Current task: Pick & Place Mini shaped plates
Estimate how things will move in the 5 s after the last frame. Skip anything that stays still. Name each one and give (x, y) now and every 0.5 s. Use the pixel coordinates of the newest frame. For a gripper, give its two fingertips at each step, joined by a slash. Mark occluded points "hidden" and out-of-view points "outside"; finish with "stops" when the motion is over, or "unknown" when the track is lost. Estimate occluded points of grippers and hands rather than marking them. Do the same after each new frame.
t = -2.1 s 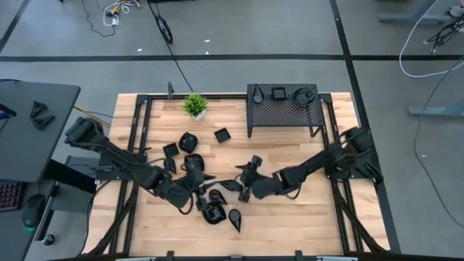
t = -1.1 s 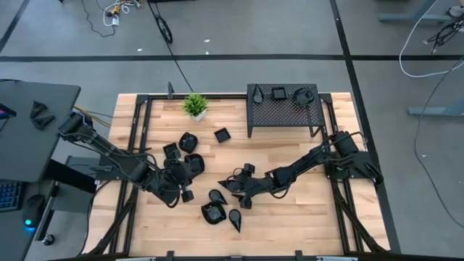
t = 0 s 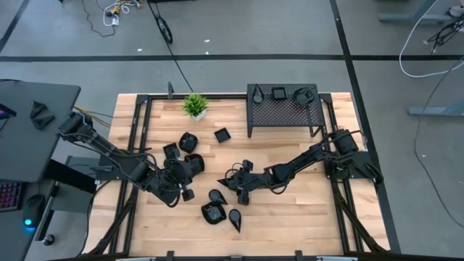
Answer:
black teardrop mini plate: (227, 183) (227, 183) (227, 183) (226, 178) (245, 136) (258, 102) (259, 95) stops
robot's left gripper: (201, 168)/(202, 170) (201, 166)/(202, 168) (201, 166)/(202, 168) (201, 166)/(202, 168) (192, 155)/(193, 157) (200, 144)/(202, 145) (207, 137)/(208, 138) stops
robot's right gripper: (229, 188)/(231, 177) (231, 193)/(233, 177) (231, 190)/(233, 178) (229, 187)/(230, 176) (243, 142)/(250, 135) (253, 106)/(261, 102) (257, 99)/(266, 97) (253, 97)/(262, 95) stops

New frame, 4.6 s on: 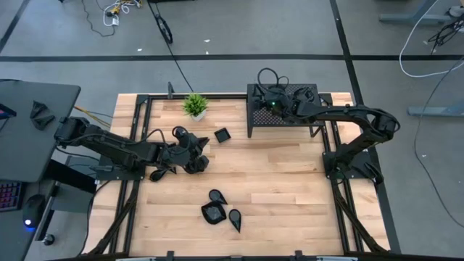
robot's right gripper: (254, 95)/(264, 94) (252, 97)/(263, 95) (251, 101)/(260, 98) (249, 103)/(254, 100) (238, 99)/(239, 99) (245, 102)/(245, 101) (254, 100)/(254, 100) (260, 93)/(260, 93) (266, 96)/(266, 96) stops

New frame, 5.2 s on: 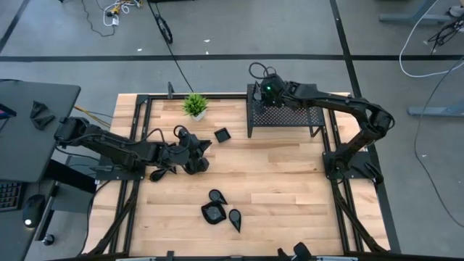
robot's left gripper: (210, 141)/(211, 142) (210, 141)/(211, 142) (210, 140)/(211, 142) (210, 140)/(211, 142) (210, 140)/(211, 142) (210, 140)/(211, 141) (210, 140)/(211, 141) (209, 140)/(210, 142) (206, 145)/(207, 146) (204, 162)/(205, 164) (203, 168)/(203, 170)
robot's right gripper: (262, 96)/(262, 96) (250, 96)/(250, 95) (251, 92)/(251, 92) (252, 94)/(252, 94) (253, 90)/(253, 90) (252, 92)/(252, 92) (253, 93)/(253, 93) (238, 105)/(238, 105) (226, 138)/(226, 137) (220, 153)/(219, 148) (223, 142)/(223, 138)

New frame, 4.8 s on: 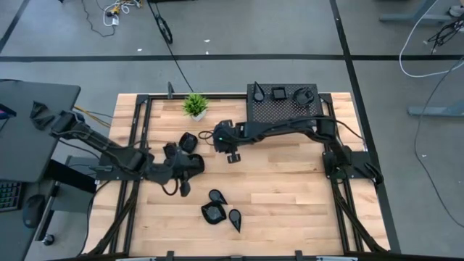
black square mini plate: (223, 135) (223, 135) (222, 136) (222, 138) (239, 134) (270, 109) (279, 95) stops
robot's right gripper: (223, 146)/(222, 140) (223, 143)/(222, 140) (225, 142)/(225, 139) (223, 144)/(223, 143) (232, 148)/(232, 148) (270, 108)/(270, 107) (278, 100)/(278, 100) (280, 95)/(280, 94) (280, 97)/(280, 95) (281, 101)/(281, 96) (280, 101)/(280, 99)

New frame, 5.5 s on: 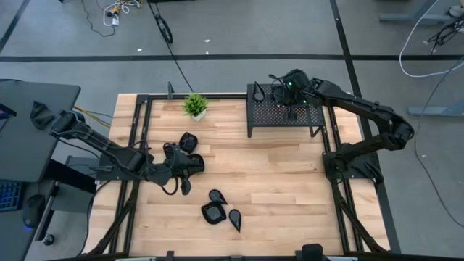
robot's left gripper: (203, 165)/(203, 167) (203, 165)/(203, 167) (203, 165)/(203, 167) (203, 165)/(203, 167) (203, 165)/(203, 167) (203, 165)/(203, 167) (203, 170)/(203, 172) (192, 204)/(191, 207) (179, 180)/(180, 184) (193, 169)/(193, 175) (193, 171)/(193, 172)
robot's right gripper: (280, 99)/(280, 98) (281, 97)/(281, 96) (283, 96)/(283, 96) (280, 94)/(280, 94) (277, 93)/(278, 93) (266, 114)/(266, 114) (237, 183)/(237, 182) (228, 209)/(226, 199) (227, 206)/(225, 196) (229, 204)/(228, 195) (232, 203)/(231, 196)

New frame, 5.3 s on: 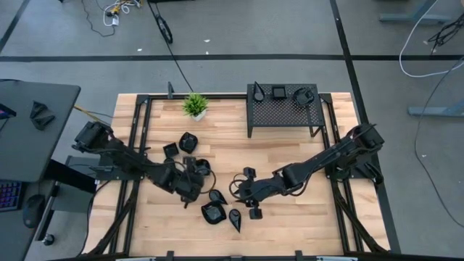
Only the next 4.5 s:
black leaf-shaped mini plate: (201, 167) (214, 175) (226, 183) (229, 182) (235, 178) (261, 153) (299, 112) (301, 103) (300, 100) (300, 99)
robot's left gripper: (199, 176)/(199, 177) (219, 190)/(219, 190) (221, 192)/(220, 192) (223, 190)/(222, 191) (230, 187)/(227, 195) (219, 175)/(218, 186) (223, 174)/(222, 183) stops
robot's right gripper: (235, 201)/(235, 194) (237, 202)/(234, 195) (234, 196)/(231, 189) (234, 194)/(233, 191) (235, 193)/(234, 193) (260, 169)/(260, 168) (300, 112)/(300, 112) (302, 104)/(302, 103) stops

